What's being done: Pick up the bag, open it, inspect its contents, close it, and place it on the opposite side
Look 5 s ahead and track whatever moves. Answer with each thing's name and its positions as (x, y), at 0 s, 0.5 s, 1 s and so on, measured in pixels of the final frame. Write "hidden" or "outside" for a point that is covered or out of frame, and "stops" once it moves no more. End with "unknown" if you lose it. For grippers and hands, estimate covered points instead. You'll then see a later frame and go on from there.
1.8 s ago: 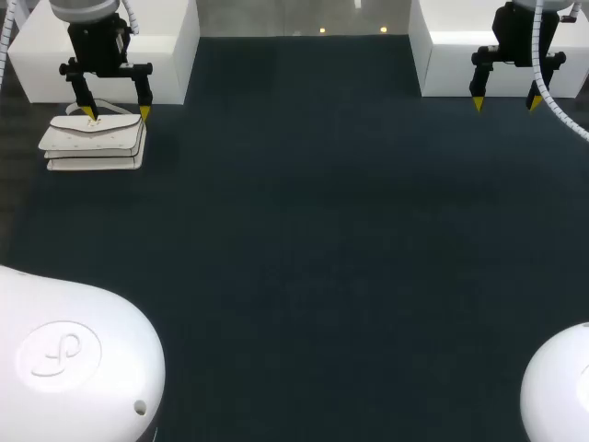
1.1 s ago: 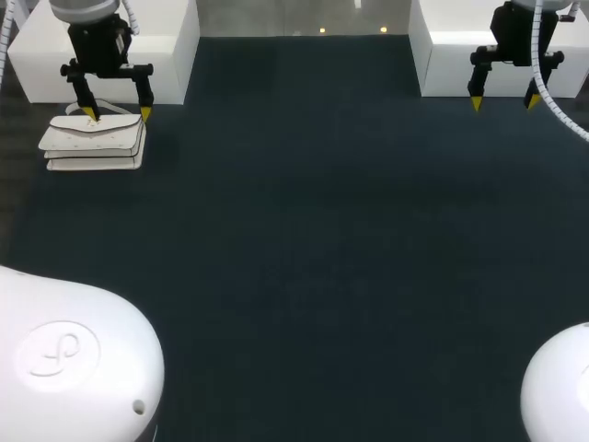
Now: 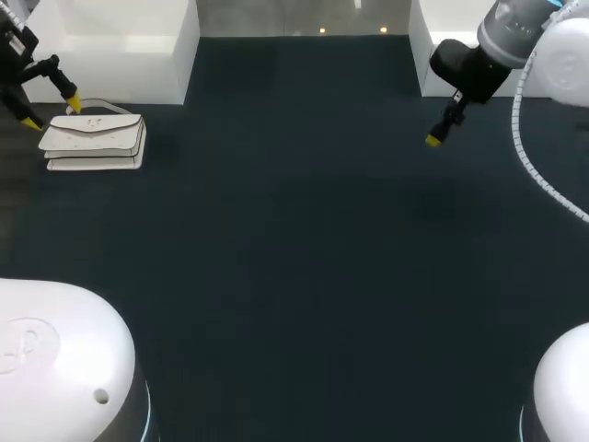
robot's left gripper: (55, 113) (39, 120) (31, 127) (26, 128) (24, 130) (18, 131) (20, 131) (29, 136) (40, 130) (48, 129) (53, 132)
robot's right gripper: (443, 124) (425, 133) (404, 135) (393, 136) (386, 138) stops

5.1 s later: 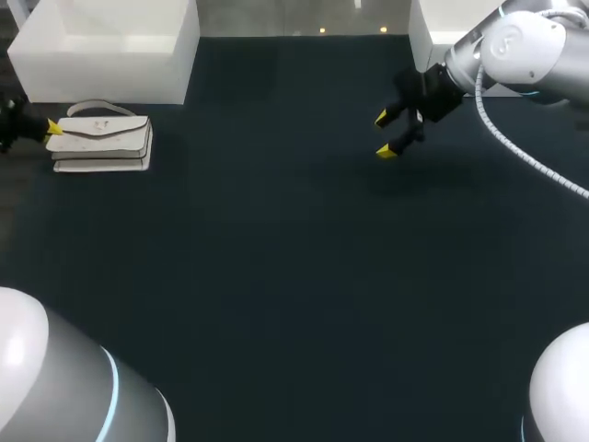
white handbag: (101, 142) (116, 147) (130, 153) (148, 160) (167, 168) (190, 172) (217, 172) (236, 166) (256, 161) (268, 158) (277, 158)
robot's left gripper: (55, 133) (70, 137) (86, 139) (108, 142) (123, 149) (144, 157) (171, 160) (197, 153) (211, 148) (231, 146) (244, 145)

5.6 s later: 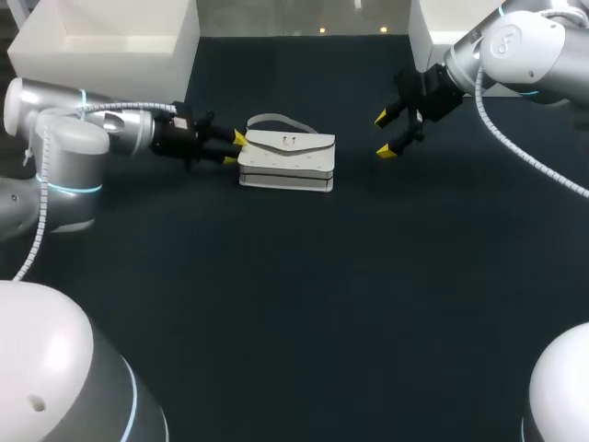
white handbag: (287, 157) (287, 157) (288, 157) (294, 157) (303, 158) stops
robot's left gripper: (237, 148) (240, 144) (245, 145) (250, 146) (259, 148) (259, 149) (255, 147) (244, 130) (230, 108) (219, 97) (216, 93)
robot's right gripper: (383, 136) (383, 136) (383, 136) (383, 136) (383, 136) (383, 136) (383, 136) (383, 136) (380, 132) (367, 124) (360, 119)

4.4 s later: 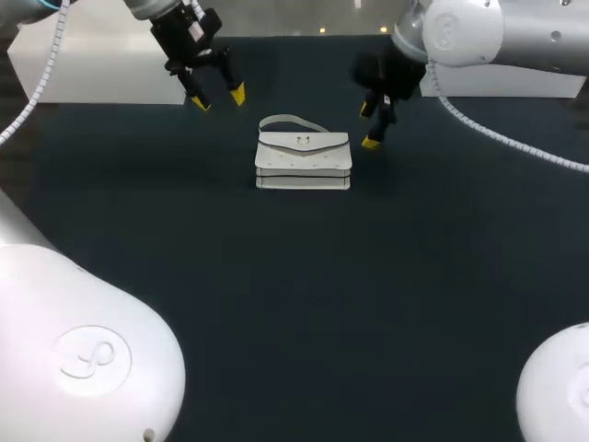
robot's left gripper: (221, 98) (216, 94) (211, 90) (216, 89) (235, 99) (241, 105) (243, 106) (255, 119) (257, 122) (259, 126) (259, 128)
robot's right gripper: (368, 126) (362, 119) (354, 121) (354, 127) (350, 133) (348, 145) (343, 148) (339, 157) (335, 164) stops

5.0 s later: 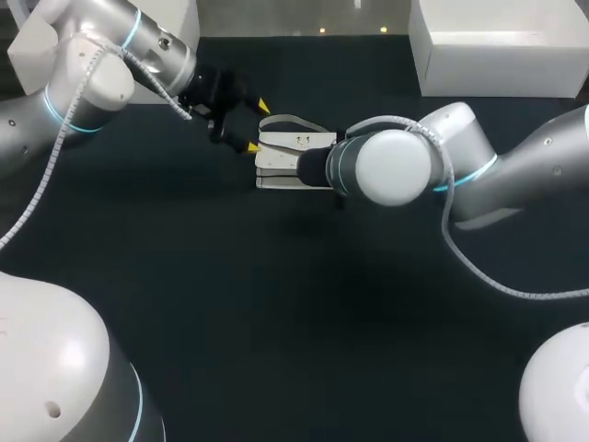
robot's left gripper: (259, 128) (260, 128) (264, 133) (274, 142) (279, 142) (280, 141) (283, 139) (284, 135) (282, 123) (276, 113) (275, 114)

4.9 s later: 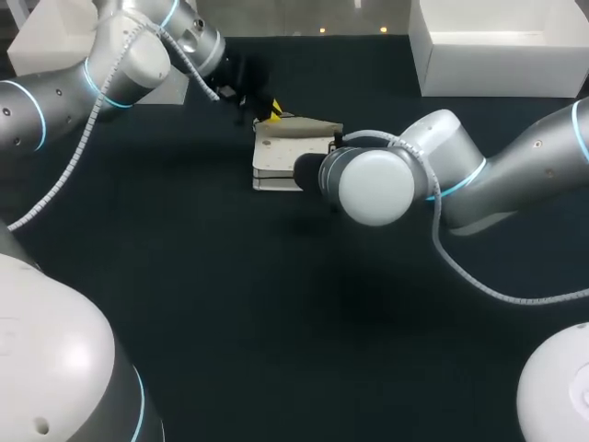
white handbag: (300, 155) (300, 156) (300, 156) (300, 155) (300, 153) (300, 150) (299, 145) (295, 142) (294, 143) (296, 141) (297, 136)
robot's left gripper: (275, 113) (277, 123) (282, 125) (283, 125) (283, 125) (284, 117) (284, 104) (278, 98) (276, 97) (278, 98) (279, 91)
robot's right gripper: (330, 167) (330, 167) (330, 167) (330, 167) (330, 167) (331, 160) (337, 146) (335, 129) (337, 121) (332, 113) (323, 114)

